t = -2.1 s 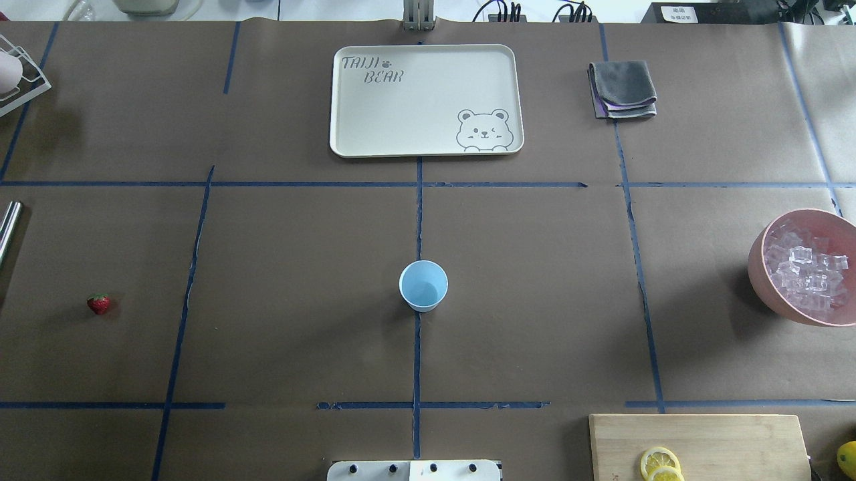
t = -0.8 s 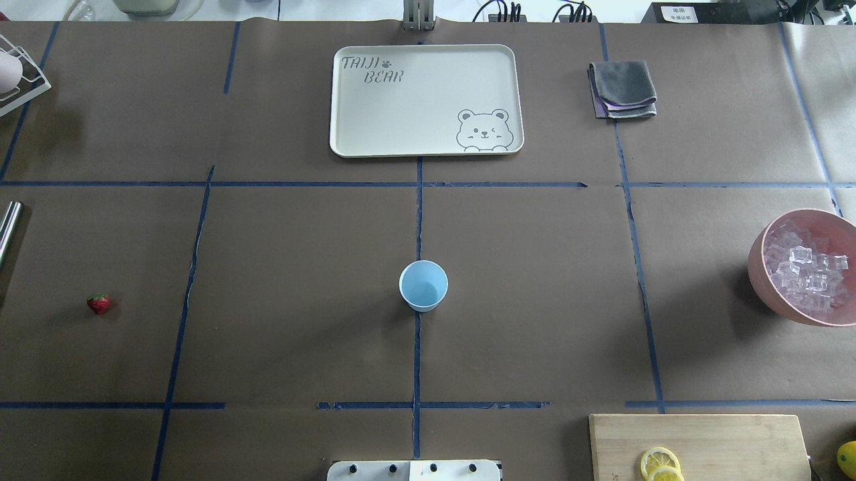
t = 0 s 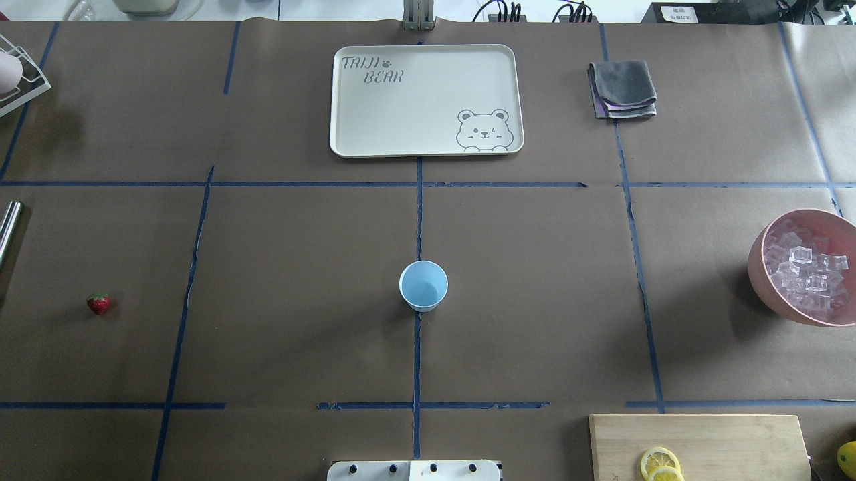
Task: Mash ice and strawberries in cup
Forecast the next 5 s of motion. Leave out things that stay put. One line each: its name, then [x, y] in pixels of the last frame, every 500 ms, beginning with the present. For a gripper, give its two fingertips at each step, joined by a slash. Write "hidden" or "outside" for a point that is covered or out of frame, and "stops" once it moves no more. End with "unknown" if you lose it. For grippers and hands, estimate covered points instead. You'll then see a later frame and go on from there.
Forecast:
robot's right gripper: outside [850, 210]/outside [833, 226]/outside [828, 244]/outside [821, 254]/[848, 246] [823, 260]/[848, 252] [821, 265]/[845, 257] [816, 270]/[840, 263] [817, 269]/[834, 263] [841, 264]/[853, 260] outside

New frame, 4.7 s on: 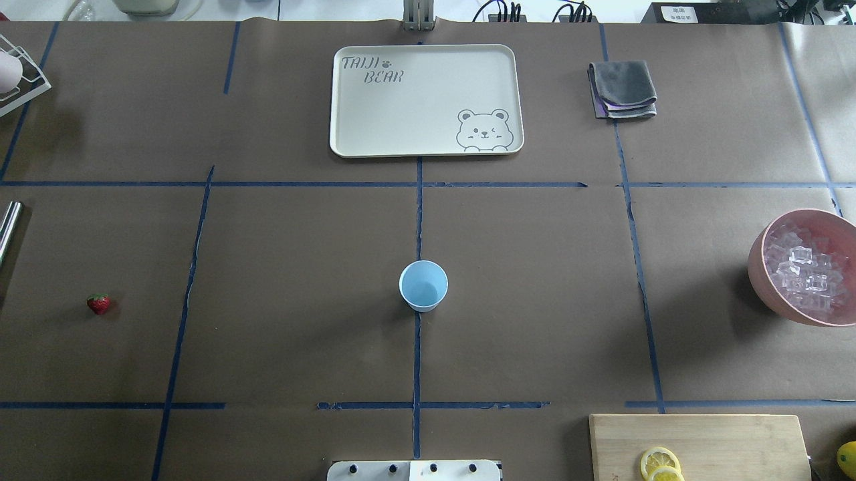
clear ice cube: hidden hidden [719, 167] [570, 225] [436, 277] hidden [423, 290] stops
robot's right gripper: outside [854, 210]/outside [702, 167]/[716, 164] [528, 228]/[544, 226] [432, 275]/[448, 272] [405, 284]/[421, 281] [407, 282]/[423, 279] [394, 283]/[439, 275] [443, 263]/[503, 254] [579, 220]/[642, 212] [729, 213]/[789, 209]

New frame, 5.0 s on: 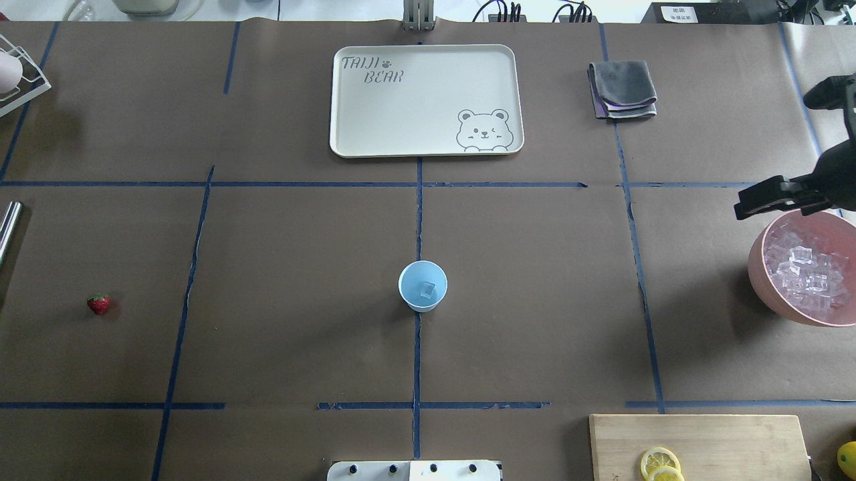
clear ice cube: [815, 283] [815, 283] [815, 283] [815, 283] [815, 283] [815, 283] [815, 283] [815, 283] [817, 284] [833, 283] [737, 243]
robot's right gripper: [732, 214]/[792, 210] [785, 237]/[844, 240] [794, 250]/[853, 255] [796, 259]/[854, 263] [788, 271]/[845, 273] [782, 280]/[830, 280] [785, 283]/[824, 283] [788, 285]/[822, 285] [799, 285]/[814, 285] [813, 283]/[828, 283] [764, 225]/[778, 225]

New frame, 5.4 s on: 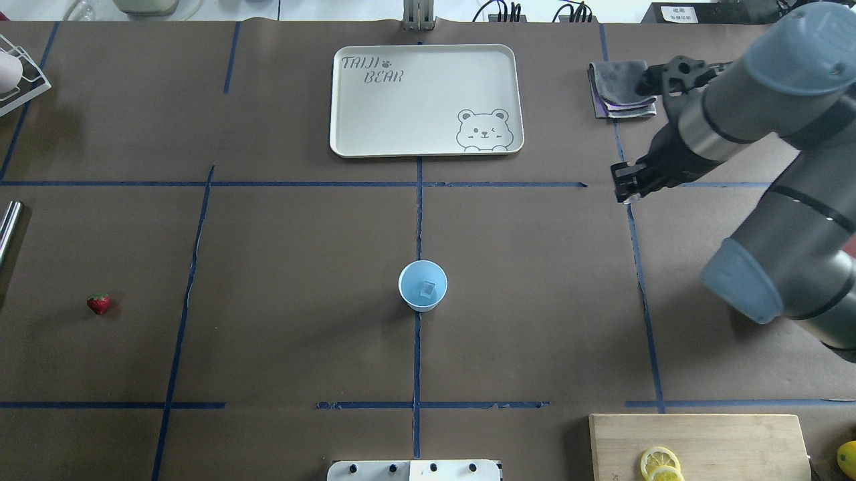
clear ice cube: [630, 199] [515, 229] [452, 266] [425, 286] hidden [423, 293] stops
robot's right gripper: [615, 198]/[629, 196] [503, 226]/[518, 224] [445, 267]/[460, 264] [412, 282]/[426, 279] [405, 278]/[420, 275] [397, 280]/[443, 272] [470, 253]/[528, 245] [598, 207]/[660, 205] [722, 196]/[783, 201] [759, 220]/[813, 224] [781, 243]/[832, 248]

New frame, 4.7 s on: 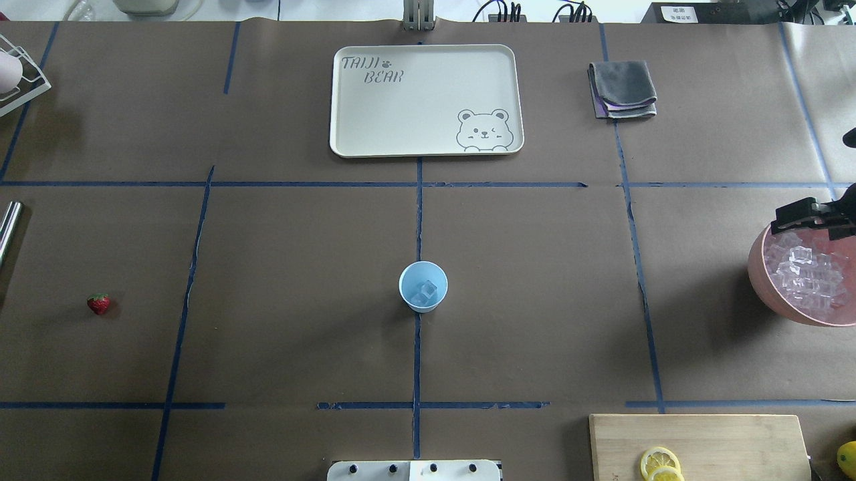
clear ice cube: [800, 255] [800, 255] [800, 255] [800, 256] [801, 256] [805, 259] [812, 263] [823, 264] [769, 232] [656, 200] [528, 245]
robot's right gripper: [771, 231]/[823, 236] [785, 247]/[830, 251] [781, 249]/[820, 252] [778, 251]/[816, 253] [778, 256]/[814, 257] [778, 256]/[812, 258] [790, 261]/[805, 261] [808, 262]/[824, 262] [777, 221]/[794, 221] [638, 200]/[655, 200] [505, 249]/[522, 249]

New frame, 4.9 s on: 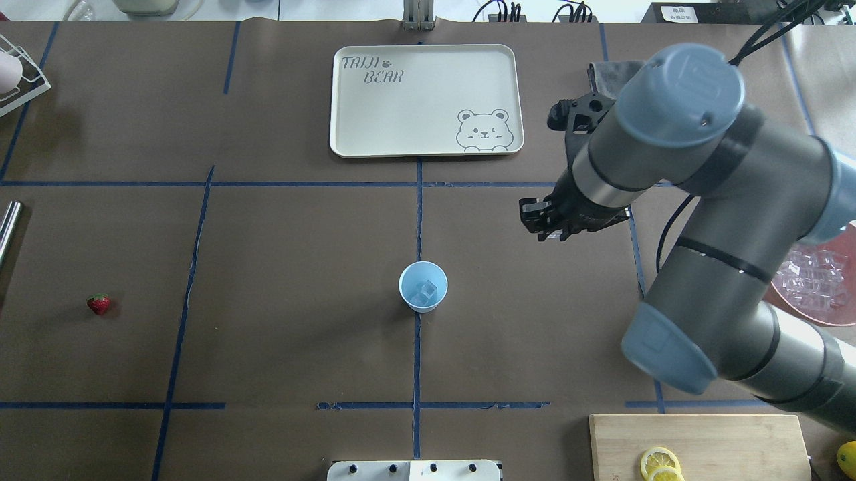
clear ice cube: [554, 235] [448, 275] [431, 283] [424, 287] stops
robot's left gripper: outside outside outside outside outside outside outside/[40, 244] [42, 279]/[97, 277] [67, 288]/[119, 286] [73, 296]/[123, 295] [77, 299]/[123, 298]
robot's right gripper: [535, 237]/[552, 237] [444, 276]/[460, 276] [413, 279]/[428, 278] [410, 281]/[429, 280] [391, 274]/[448, 272] [448, 220]/[509, 221] [546, 164]/[606, 158] [638, 144]/[695, 133] [660, 143]/[717, 132] stops

